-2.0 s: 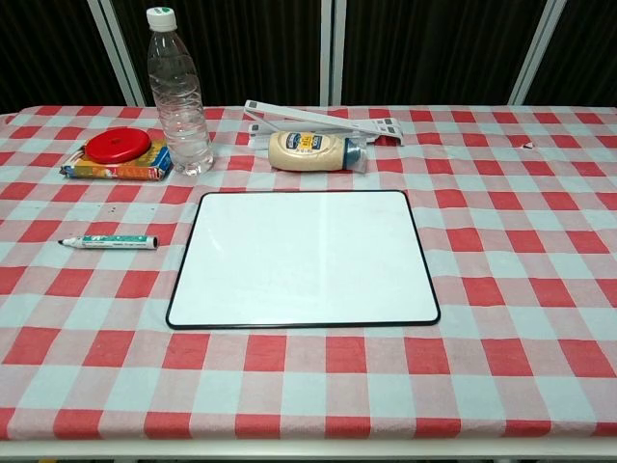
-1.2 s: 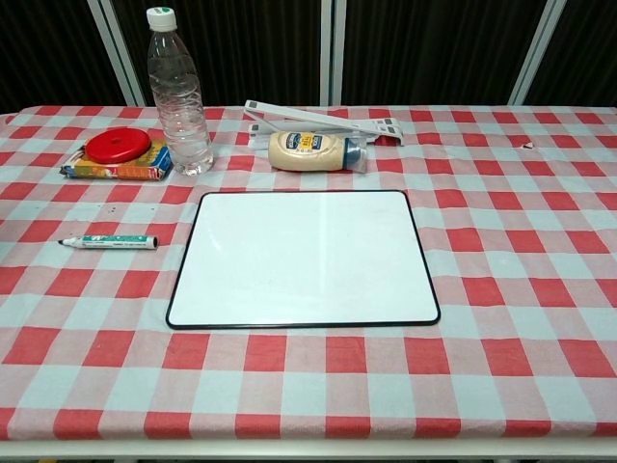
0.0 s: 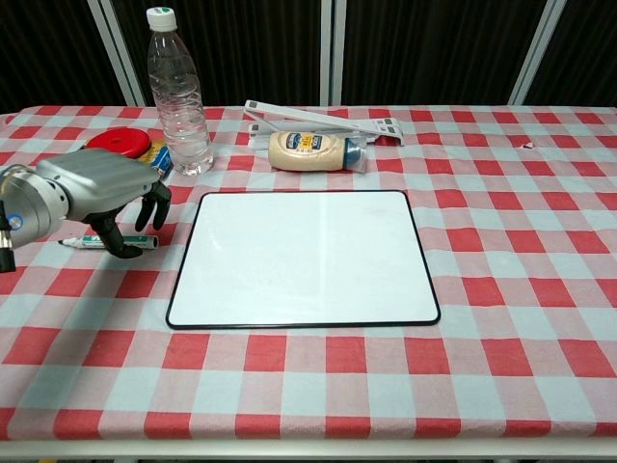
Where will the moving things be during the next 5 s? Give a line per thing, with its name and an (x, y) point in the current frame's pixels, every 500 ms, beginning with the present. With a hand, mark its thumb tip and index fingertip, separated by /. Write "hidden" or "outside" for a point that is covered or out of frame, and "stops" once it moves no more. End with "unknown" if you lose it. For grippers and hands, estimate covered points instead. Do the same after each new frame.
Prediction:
green and white marker pen: (109, 242) (109, 242) (109, 242) (111, 242) (162, 218) (240, 218) (257, 228) (276, 226) (322, 215) (294, 218) (286, 234)
five-fingered robot hand: (140, 252)/(157, 227) (127, 250)/(141, 230) (128, 251)/(140, 233) (134, 250)/(142, 233) (182, 219)/(186, 201) (255, 218)/(260, 199) (274, 228)/(279, 209) (295, 226)/(299, 208) (340, 215)/(344, 196) (313, 218)/(316, 200) (305, 234)/(309, 216)

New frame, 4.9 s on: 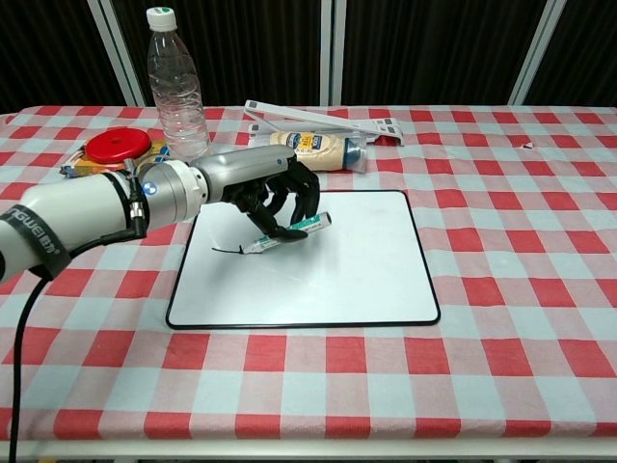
green and white marker pen: (286, 234) (285, 231) (283, 230) (284, 232) (280, 238) (281, 233) (287, 231) (319, 245) (342, 235) (228, 219) (161, 217)
five-fingered robot hand: (306, 234)/(309, 217) (304, 231)/(308, 212) (302, 229)/(306, 210) (304, 230)/(307, 212) (299, 236)/(303, 219) (301, 231)/(304, 213) (307, 229)/(309, 211) (341, 242)/(342, 225) (366, 232)/(366, 214) (251, 222)/(256, 206) (181, 213)/(200, 193)

